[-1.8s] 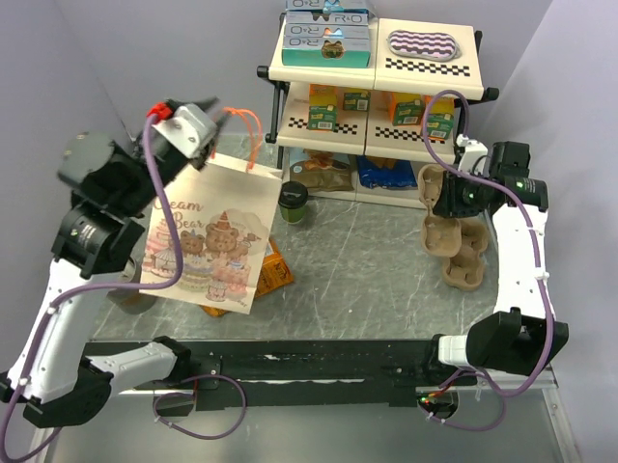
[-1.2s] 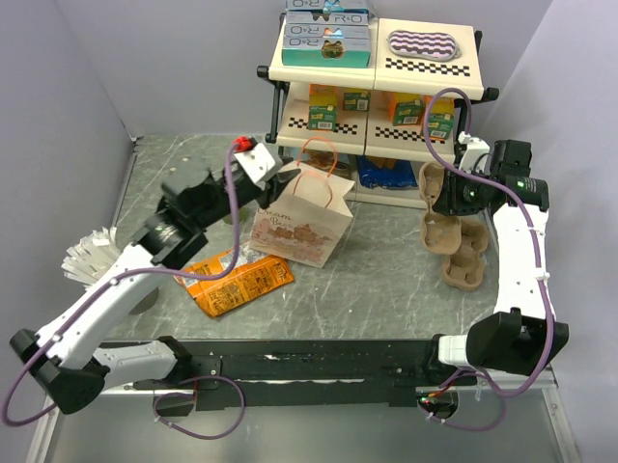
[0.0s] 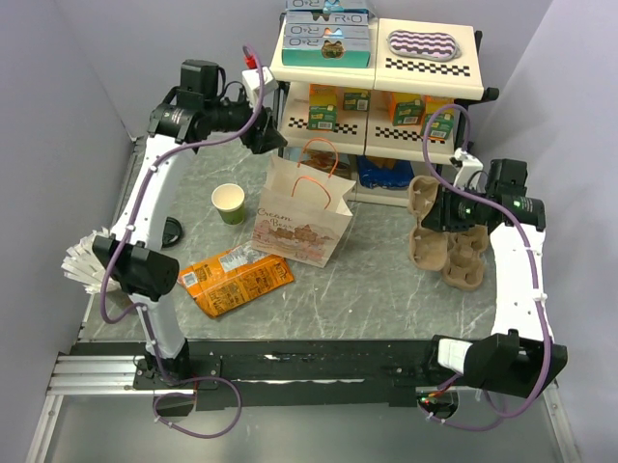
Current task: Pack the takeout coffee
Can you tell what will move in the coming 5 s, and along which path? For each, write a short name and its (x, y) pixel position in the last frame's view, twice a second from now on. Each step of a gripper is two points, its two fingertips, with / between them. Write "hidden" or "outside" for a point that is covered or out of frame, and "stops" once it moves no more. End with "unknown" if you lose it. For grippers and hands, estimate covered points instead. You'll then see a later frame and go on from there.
printed paper bag with orange handles: (302, 214) (302, 214) (302, 214) (309, 208) (330, 201) (335, 225) (344, 210) (340, 234) (338, 236) (340, 240) (342, 248)
brown pulp cup carrier: (427, 223) (425, 228) (423, 231) (423, 231) (425, 225) (428, 208) (421, 208) (386, 213) (351, 241) (337, 249) (340, 257)
robot's left gripper: (278, 125)/(288, 143) (294, 143)/(301, 159) (296, 163)/(300, 176) (299, 166)/(299, 166) (316, 169)/(316, 169) (328, 202)/(328, 202) (324, 183)/(324, 183) (329, 208)/(329, 208) (327, 206)/(327, 206) (325, 208)/(325, 208) (324, 211)/(324, 211)
robot's right gripper: (424, 223)/(433, 222) (422, 228)/(430, 228) (420, 231)/(429, 230) (420, 231)/(428, 230) (424, 224)/(433, 222) (424, 212)/(433, 206) (423, 218)/(433, 206) (393, 222)/(397, 207) (360, 243)/(360, 227) (344, 251)/(343, 237) (354, 263)/(352, 250)

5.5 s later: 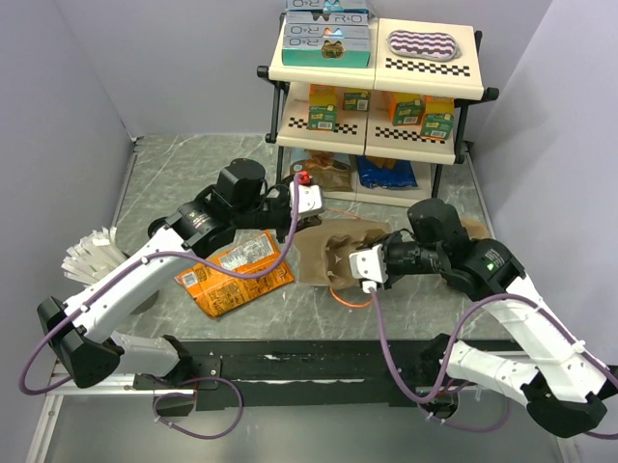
printed paper bag with orange handles: (342, 253) (351, 257) (355, 262) (354, 268) (351, 275) (348, 277) (348, 278) (349, 276) (353, 278) (353, 283) (361, 283)
brown pulp cup carrier: (346, 258) (346, 260) (352, 265) (352, 271) (350, 276) (348, 279) (348, 281) (348, 279) (351, 282) (351, 285) hidden
robot's left gripper: (321, 222)/(321, 222) (326, 228)/(326, 228) (331, 232)/(331, 232) (330, 239)/(330, 239) (331, 243)/(331, 243) (331, 244)/(331, 244) (336, 244)/(336, 244) (338, 241)/(338, 242) (348, 236)/(348, 237) (350, 235)/(350, 235) (347, 223)/(347, 223)
robot's right gripper: (359, 262)/(357, 250) (356, 263)/(353, 251) (359, 262)/(356, 250) (357, 270)/(353, 259) (356, 274)/(353, 263) (356, 280)/(354, 270) (358, 286)/(357, 276) (361, 287)/(360, 272) (361, 293)/(358, 260) (369, 288)/(369, 252) (386, 280)/(390, 241)

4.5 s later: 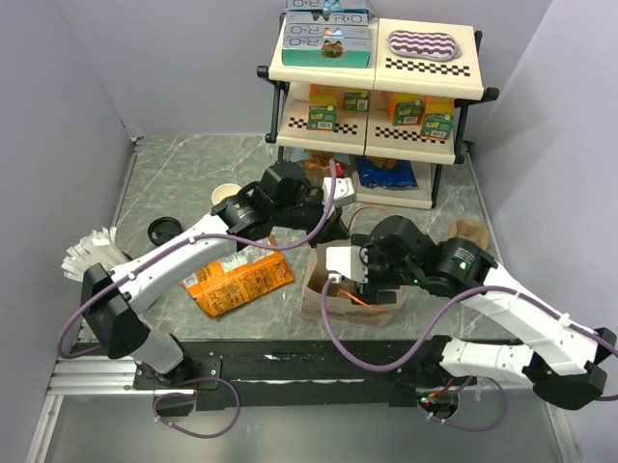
printed paper bag with orange handles: (352, 283) (362, 285) (352, 263) (353, 257) (348, 254) (347, 253) (346, 253) (346, 253) (346, 253) (347, 240) (349, 211)
brown pulp cup carrier: (351, 285) hidden (348, 276) (349, 270) (344, 271) hidden hidden hidden hidden hidden (349, 205)
robot's left gripper: (349, 236)/(349, 236) (347, 224)/(347, 224) (347, 219)/(347, 219) (346, 216)/(346, 216) (341, 212)/(341, 212) (341, 212)/(341, 212) (337, 205)/(341, 219) (342, 172)/(345, 180) (348, 165)/(353, 186) (352, 175)/(354, 184) (356, 160)/(356, 160)
robot's right gripper: (368, 288)/(368, 252) (384, 278)/(388, 240) (366, 255)/(374, 222) (372, 212)/(386, 181) (372, 277)/(374, 240) (360, 275)/(362, 246) (369, 272)/(372, 236) (355, 253)/(357, 237) (353, 234)/(353, 234) (352, 231)/(352, 231) (351, 198)/(351, 198)

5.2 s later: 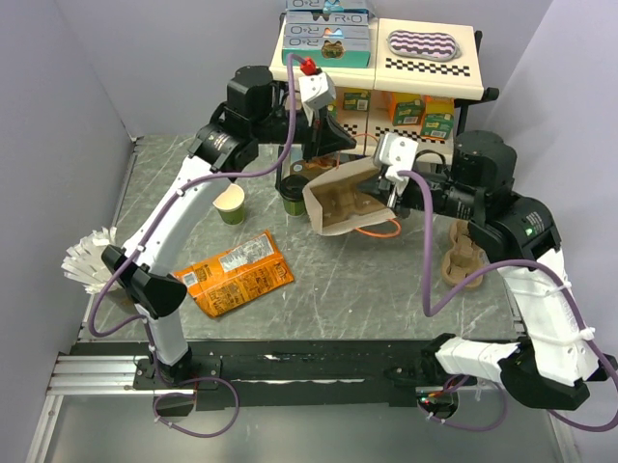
printed paper bag with orange handles: (350, 198) (347, 208) (347, 219) (342, 215) (342, 222) (344, 223) (351, 210) (350, 189) (349, 200) (349, 216) (349, 232)
brown pulp cup carrier: (349, 205) (349, 217) (351, 233) hidden hidden hidden hidden hidden hidden hidden hidden
robot's left gripper: (356, 144)/(356, 144) (356, 137)/(356, 137) (357, 152)/(358, 156) (330, 133)/(343, 153) (333, 140)/(345, 161) (344, 155)/(344, 156) (343, 131)/(343, 131) (342, 104)/(342, 104) (330, 143)/(342, 166) (314, 139)/(331, 164) (317, 165)/(332, 187)
robot's right gripper: (355, 184)/(355, 184) (358, 166)/(358, 166) (369, 160)/(369, 160) (363, 225)/(376, 187) (359, 219)/(370, 188) (360, 198)/(360, 198) (369, 161)/(369, 161) (375, 141)/(375, 141) (360, 218)/(375, 186) (375, 206)/(396, 167) (369, 191)/(392, 165)

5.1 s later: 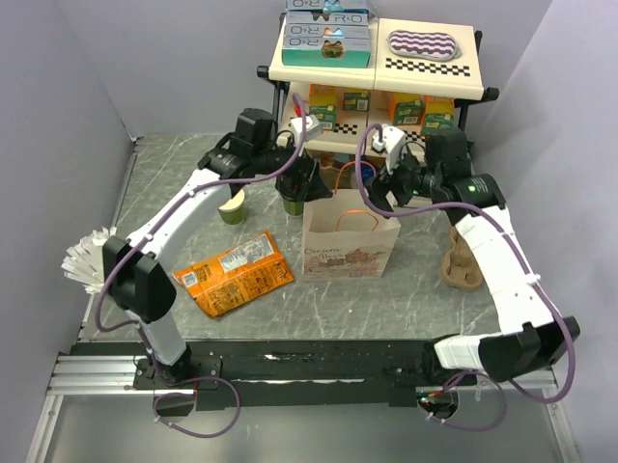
printed paper bag with orange handles: (349, 235) (349, 235) (352, 233) (350, 245) (347, 266) (359, 258) (362, 252) (360, 252) stops
brown pulp cup carrier: hidden hidden hidden (348, 244) (343, 265) (354, 265) stops
robot's left gripper: (321, 173)/(333, 194) (324, 171)/(334, 193) (282, 153)/(297, 175) (273, 166)/(290, 187) (272, 167)/(290, 188) (272, 166)/(295, 180) (278, 163)/(306, 171) (282, 174)/(310, 183) (281, 183)/(308, 191) stops
robot's right gripper: (366, 201)/(385, 175) (360, 195)/(365, 183) (362, 195)/(362, 195) (369, 213)/(369, 213) (366, 239)/(366, 239) (377, 223)/(377, 223) (385, 219)/(385, 219) stops

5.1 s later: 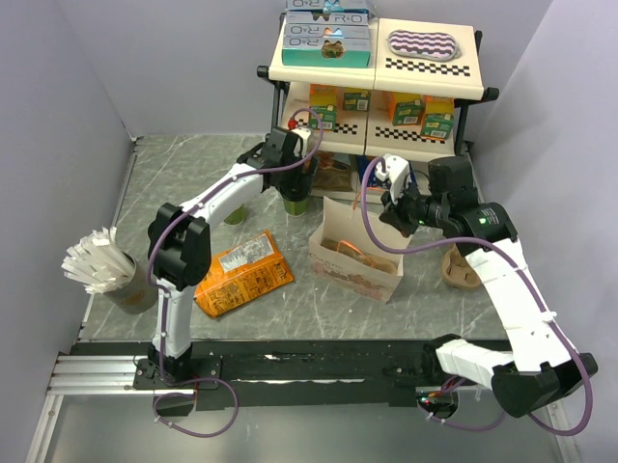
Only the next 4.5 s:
printed paper bag with orange handles: (357, 251) (357, 251) (357, 251) (357, 251) (357, 249) (362, 241) (367, 238) (362, 239) (360, 241) (367, 238)
brown pulp cup carrier: (357, 263) (357, 263) (357, 263) (357, 263) (357, 261) (361, 251) (366, 249) (361, 248) (360, 250) (366, 247)
green coffee cup with black lid: (295, 195) (295, 195) (295, 195) (295, 195) (297, 195) (291, 185) (301, 200) (266, 208) (265, 213) (285, 208)
open green paper cup: (230, 204) (230, 204) (230, 204) (230, 204) (230, 204) (230, 204) (230, 204) (222, 199) hidden (205, 192)
robot's left gripper: (283, 179)/(309, 188) (285, 180)/(309, 188) (285, 179)/(309, 188) (286, 180)/(308, 188) (287, 179)/(309, 188) (280, 166)/(302, 179) (269, 165)/(284, 193) (307, 188)/(307, 188) (271, 168)/(289, 193) (265, 194)/(286, 215)
robot's right gripper: (381, 217)/(381, 217) (381, 216)/(381, 216) (381, 216)/(381, 216) (381, 215)/(381, 215) (381, 213)/(381, 213) (385, 209)/(385, 209) (389, 207)/(389, 207) (387, 205)/(387, 205) (387, 212)/(387, 212) (391, 207)/(391, 207)

